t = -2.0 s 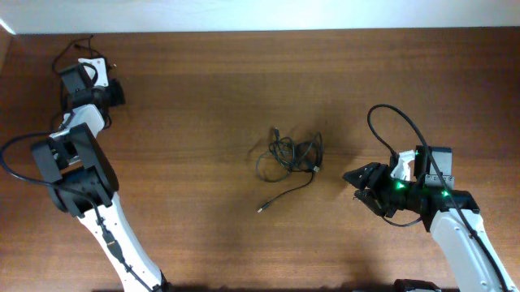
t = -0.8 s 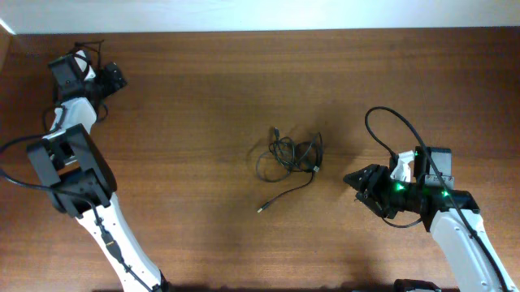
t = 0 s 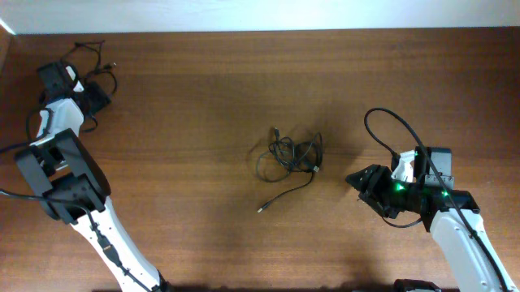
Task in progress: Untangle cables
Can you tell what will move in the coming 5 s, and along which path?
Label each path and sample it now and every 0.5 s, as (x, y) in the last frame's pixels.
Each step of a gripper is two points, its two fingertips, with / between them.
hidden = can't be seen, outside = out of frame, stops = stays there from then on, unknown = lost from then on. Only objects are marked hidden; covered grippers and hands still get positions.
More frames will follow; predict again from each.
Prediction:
thin black looped cable: (88, 71) (88, 70) (90, 69) (90, 69) (90, 69) (93, 65) (98, 61) (97, 62) hidden (97, 62) (97, 62)
robot's left gripper: (85, 108)/(103, 96) (91, 84)/(92, 84) (96, 79)/(104, 70) (84, 90)/(98, 77) (88, 99)/(100, 90) (96, 88)/(96, 88) (93, 77)/(105, 66) (66, 93)/(87, 70) (93, 78)/(113, 54) (208, 103)/(239, 99) (276, 123)/(304, 136)
robot's right gripper: (348, 179)/(360, 194) (348, 179)/(360, 194) (348, 182)/(360, 197) (348, 182)/(360, 197) (349, 181)/(361, 196) (349, 181)/(361, 196) (349, 184)/(361, 200) (349, 184)/(361, 200) (347, 186)/(360, 202) (348, 178)/(365, 190) (385, 164)/(406, 192)

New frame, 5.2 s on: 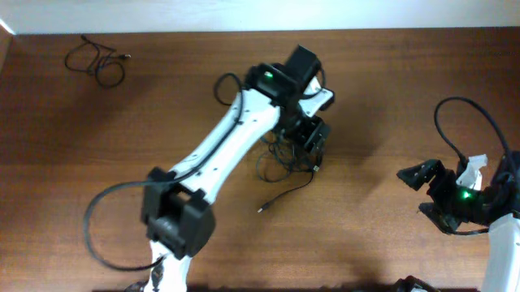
black cable with dark plugs: (297, 152) (298, 153) (307, 149) (345, 132) (374, 144) (355, 132) (328, 119) (338, 130) (345, 133) (354, 138) (344, 125)
coiled black cable with silver plug: (287, 166) (287, 166) (298, 164) (332, 153) (357, 167) (345, 162) (325, 154) (335, 161) (343, 165) (353, 170) (358, 176)
robot's left gripper: (296, 133)/(320, 147) (313, 148)/(325, 156) (322, 144)/(322, 144) (357, 111)/(357, 111) (384, 125)/(384, 125) (369, 106)/(369, 106) (321, 88)/(321, 88) (349, 101)/(349, 101) (360, 108)/(360, 108) (369, 112)/(369, 112) (331, 86)/(331, 86)
robot's right gripper: (399, 174)/(419, 205) (398, 177)/(419, 206) (398, 179)/(420, 208) (397, 179)/(418, 208) (395, 172)/(414, 201) (409, 188)/(410, 189) (412, 188)/(416, 193) (380, 169)/(392, 183) (356, 162)/(374, 168) (369, 164)/(369, 164) (381, 185)/(381, 185)

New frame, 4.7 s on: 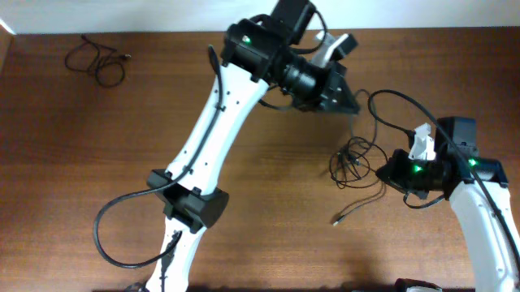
black cable with dark plugs: (358, 140) (335, 115) (240, 92) (242, 106) (264, 118) (301, 132) (322, 140) (321, 140) (315, 148) (322, 145) (326, 143)
coiled black cable with silver plug: (357, 172) (358, 179) (363, 182) stops
robot's left gripper: (355, 108)/(355, 108) (298, 69)/(298, 69) (225, 42)/(225, 42) (216, 61)/(216, 61) (298, 96)/(298, 96) (348, 124)/(348, 124) (360, 128)/(360, 128) (294, 96)/(305, 98) (260, 100)/(295, 114) (284, 135)/(307, 154) (321, 148)/(332, 173)
robot's right gripper: (379, 174)/(379, 174) (381, 188)/(381, 188) (388, 186)/(389, 186) (371, 171)/(388, 185) (362, 162)/(384, 179) (355, 145)/(367, 155) (350, 145)/(350, 145) (360, 151)/(360, 151) (365, 151)/(366, 151) (387, 150)/(387, 150) (387, 151)/(387, 151)

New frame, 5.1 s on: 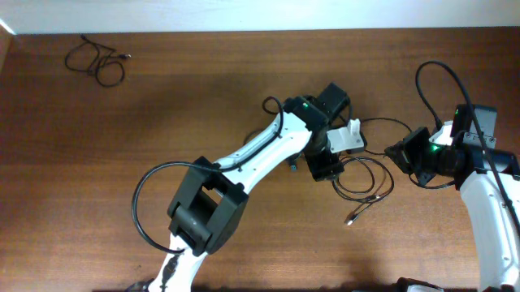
black cable with dark plugs: (327, 143) (327, 143) (327, 143) (328, 143) (312, 108) (277, 89) (248, 108) (257, 125) (266, 142) (270, 148) (272, 151)
robot's left gripper: (324, 152)/(333, 177) (331, 159)/(337, 178) (337, 164)/(338, 167) (338, 164)/(338, 164) (326, 89)/(326, 89) (275, 52)/(275, 52) (251, 70)/(251, 70) (282, 90)/(282, 90) (298, 106)/(298, 106) (287, 100)/(287, 100) (292, 101)/(292, 101)
robot's right gripper: (387, 151)/(387, 151) (388, 150)/(388, 151) (387, 151)/(388, 151) (388, 154)/(388, 155) (376, 146)/(398, 176) (372, 157)/(397, 184) (369, 156)/(394, 182) (327, 139)/(351, 143) (313, 118)/(327, 115) (302, 123)/(312, 114) (295, 131)/(301, 119)

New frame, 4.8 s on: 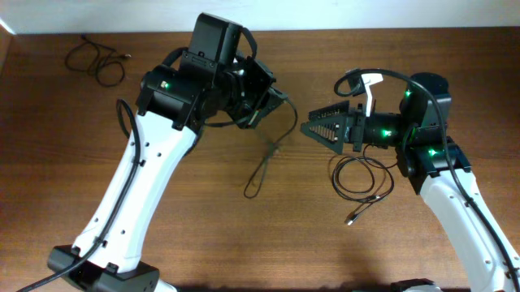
black cable with dark plugs: (270, 148) (276, 156) (275, 153) (275, 153) (276, 154) stops
robot's left gripper: (283, 97)/(283, 97) (294, 102)/(294, 102) (287, 97)/(287, 97) (285, 99)/(288, 94) (246, 99)/(275, 81) (276, 111)/(307, 99) (292, 120)/(310, 105) (297, 118)/(309, 108) (302, 111)/(310, 104) (303, 110)/(308, 106) (304, 108)/(304, 108)
robot's right gripper: (303, 127)/(309, 116) (292, 127)/(295, 123) (293, 126)/(295, 124) (294, 124)/(294, 124) (295, 125)/(295, 124) (295, 124)/(295, 124) (296, 123)/(296, 123) stops

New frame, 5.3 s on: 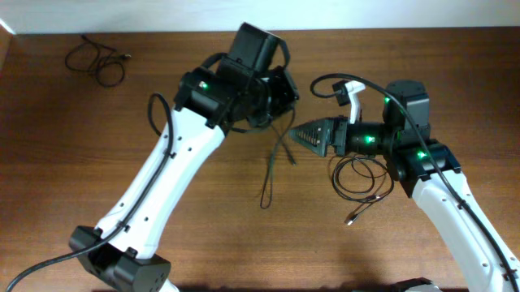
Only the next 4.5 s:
black cable with dark plugs: (277, 153) (245, 130) (193, 131) (164, 117) (142, 113) (119, 120) (102, 123) (82, 125) stops
robot's left gripper: (290, 99)/(290, 99) (258, 79)/(258, 79) (188, 77)/(188, 77) (154, 63)/(154, 63) (114, 69)/(114, 69) (72, 101)/(72, 101) (50, 125)/(50, 125) (6, 114)/(16, 113) outside/(39, 121) (53, 99)/(86, 100)
robot's right gripper: (290, 133)/(305, 129) (294, 140)/(314, 143) (297, 138)/(320, 142) (297, 138)/(320, 143) stops

